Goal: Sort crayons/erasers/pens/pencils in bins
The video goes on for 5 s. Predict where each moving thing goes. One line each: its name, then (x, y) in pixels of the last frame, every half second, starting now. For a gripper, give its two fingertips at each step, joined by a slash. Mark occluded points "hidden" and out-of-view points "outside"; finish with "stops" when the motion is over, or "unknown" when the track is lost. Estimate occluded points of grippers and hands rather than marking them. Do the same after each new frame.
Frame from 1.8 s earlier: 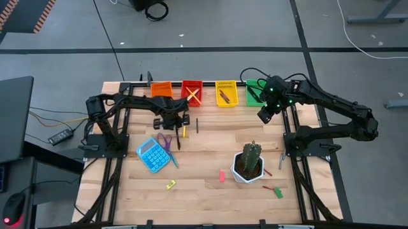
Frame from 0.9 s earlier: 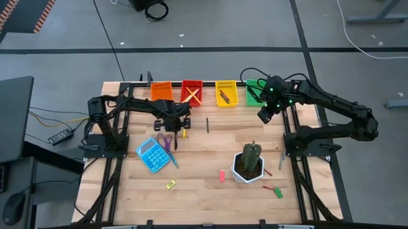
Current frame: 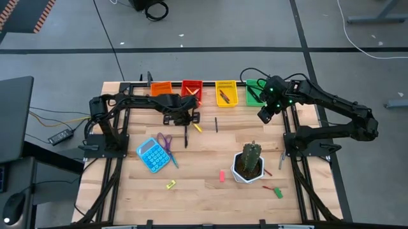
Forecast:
black pen: (186, 137) (186, 137) (186, 137) (186, 137) (198, 129) (238, 111) (252, 119) (266, 127) (277, 133) stops
robot's left gripper: (186, 126)/(188, 126) (183, 140)/(190, 140) (183, 144)/(188, 144) (186, 143)/(187, 143) (197, 133)/(198, 134) (214, 113)/(215, 113) (218, 105)/(218, 105) (218, 107)/(219, 108) (220, 114)/(221, 114) (209, 107)/(209, 108) (200, 110)/(201, 111)
robot's right gripper: (259, 115)/(261, 113) (258, 114)/(260, 112) (258, 115)/(260, 113) (259, 115)/(261, 113) (259, 115)/(261, 113) (253, 117)/(254, 115) (264, 115)/(266, 113) (275, 130)/(278, 128) (275, 127)/(278, 125) (273, 128)/(277, 126) (272, 130)/(275, 127)

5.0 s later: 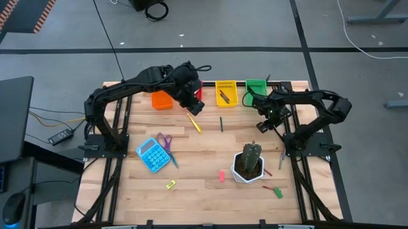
black pen: (277, 133) (277, 133) (276, 133) (264, 113) (258, 98) (259, 93) (259, 94) stops
robot's left gripper: (200, 110)/(201, 111) (199, 111)/(199, 111) (199, 110)/(199, 110) (201, 109)/(201, 109) (202, 111)/(202, 111) (202, 113)/(202, 113) (202, 113)/(202, 113) (202, 113)/(203, 113) (203, 115)/(203, 116) (203, 115)/(203, 115) (203, 119)/(203, 119)
robot's right gripper: (272, 130)/(275, 127) (272, 129)/(275, 127) (270, 128)/(272, 127) (262, 117)/(263, 116) (252, 86)/(254, 85) (254, 88)/(255, 88) (255, 88)/(256, 88) (254, 88)/(256, 88) (254, 92)/(256, 91) stops

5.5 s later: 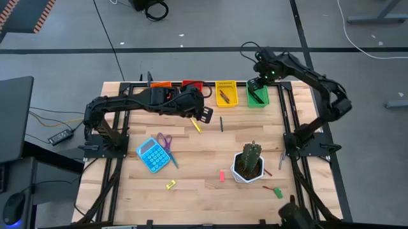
robot's left gripper: (202, 108)/(203, 109) (198, 99)/(200, 100) (187, 96)/(189, 97) (190, 91)/(192, 92) (181, 89)/(183, 91) (164, 89)/(166, 92) stops
robot's right gripper: (256, 87)/(259, 86) (247, 103)/(251, 101) (233, 111)/(237, 110) (220, 112)/(224, 110) (215, 118)/(221, 115) (215, 127)/(221, 125) (218, 121)/(224, 119) (219, 123)/(225, 121) (219, 125)/(225, 124) stops

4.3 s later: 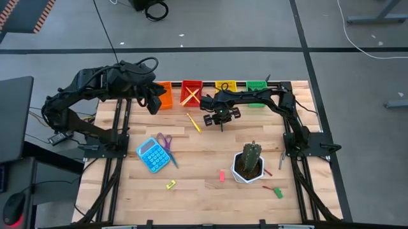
dark green crayon: (221, 124) (221, 122) (222, 120) (223, 107) (223, 97) stops
robot's left gripper: (164, 88)/(166, 91) (164, 88)/(166, 91) (164, 88)/(166, 91) (164, 88)/(166, 91) (164, 88)/(166, 91) (164, 87)/(166, 89) (163, 87)/(165, 88) (163, 86)/(165, 88) (163, 87)/(166, 89) (164, 89)/(167, 92) (157, 98)/(159, 101)
robot's right gripper: (220, 124)/(223, 123) (221, 127)/(224, 126) (221, 123)/(222, 123) (221, 108)/(222, 108) (225, 90)/(226, 90) (226, 93)/(227, 93) (224, 96)/(225, 95) (224, 95)/(226, 94) (234, 95)/(236, 94) (251, 108)/(256, 107) (261, 124)/(267, 123)

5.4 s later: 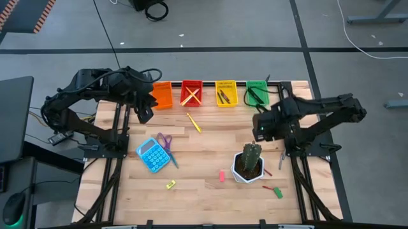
robot's right gripper: (269, 141)/(275, 140) (273, 151)/(279, 152) (275, 165)/(281, 165) (279, 179)/(283, 176) (276, 189)/(279, 184) (279, 190)/(282, 185) (271, 183)/(274, 178) (267, 177)/(271, 174) (267, 160)/(270, 159) (266, 167)/(271, 165) (269, 172)/(272, 168)

